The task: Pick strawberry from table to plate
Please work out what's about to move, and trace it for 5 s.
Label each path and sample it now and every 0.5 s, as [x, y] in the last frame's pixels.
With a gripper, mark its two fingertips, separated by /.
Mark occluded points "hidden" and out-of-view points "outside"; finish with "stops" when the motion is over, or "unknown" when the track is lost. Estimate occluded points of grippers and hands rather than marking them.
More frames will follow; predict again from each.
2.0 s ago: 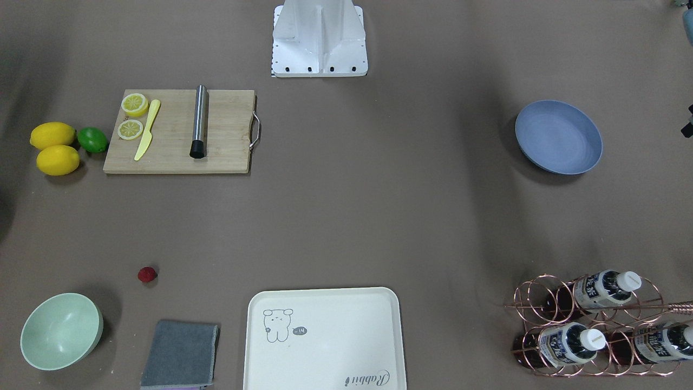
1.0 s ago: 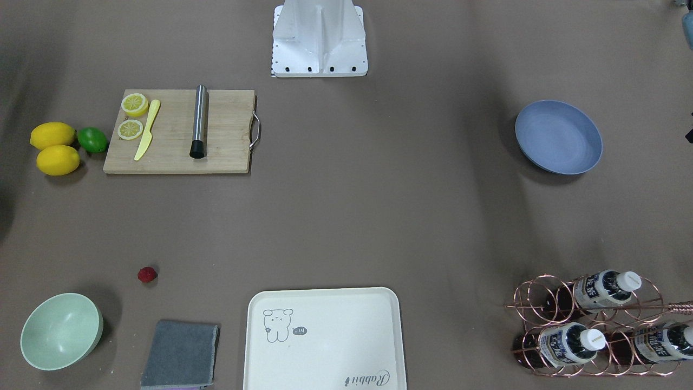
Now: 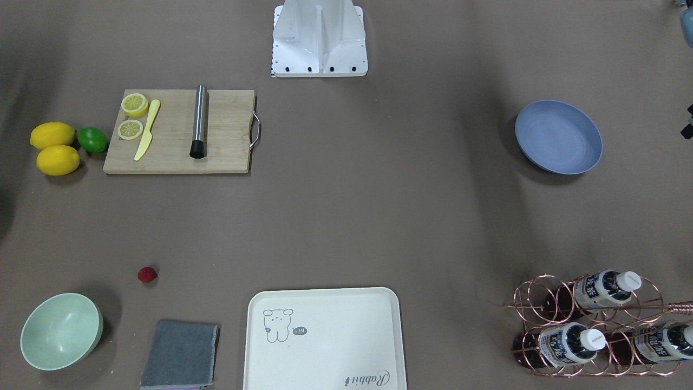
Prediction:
blue plate: [559, 136] [559, 136] [559, 136] [559, 136] [559, 136] [559, 136] [545, 145] [524, 158] [431, 174] [355, 179] [327, 173]
robot's left gripper: outside/[685, 137] outside/[669, 132] [692, 147]/[656, 139] [652, 156]/[617, 151] [621, 160]/[593, 154] [607, 160]/[589, 156] [591, 156]/[589, 155] [557, 168]/[555, 167] [465, 181]/[463, 181] [378, 169]/[377, 169] [356, 165]/[355, 165]
robot's right gripper: outside outside outside outside outside outside outside outside [33, 207]/outside [102, 224]/[54, 231] [156, 248]/[113, 254]

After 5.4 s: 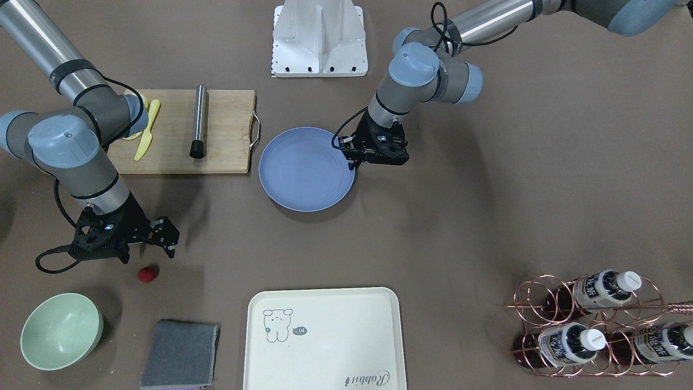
red strawberry: [147, 275] [147, 275] [171, 263] [197, 248] [233, 224] [274, 193] [312, 165] stops
robot's left gripper: [354, 167]/[352, 167] [365, 167]/[342, 165] [367, 168]/[342, 166] [383, 178]/[358, 177] [471, 206]/[444, 203] [501, 210]/[473, 206] [502, 210]/[474, 206] [527, 215]/[495, 211] [653, 217]/[611, 210] outside/[690, 187] outside
robot's right gripper: [172, 255]/[130, 261] [168, 269]/[129, 274] [159, 275]/[144, 277] [186, 264]/[171, 267] [266, 205]/[252, 208] [310, 169]/[298, 171] [318, 161]/[296, 165] [296, 169]/[259, 175] [122, 210]/[73, 218] outside outside

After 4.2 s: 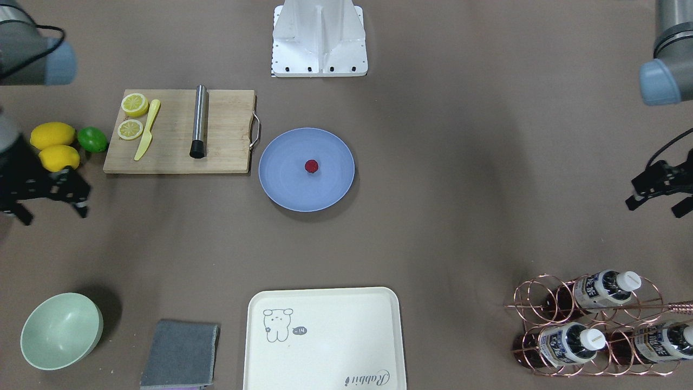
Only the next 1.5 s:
robot's left gripper: outside/[661, 198] outside outside outside
robot's right gripper: [10, 221]/outside outside outside outside

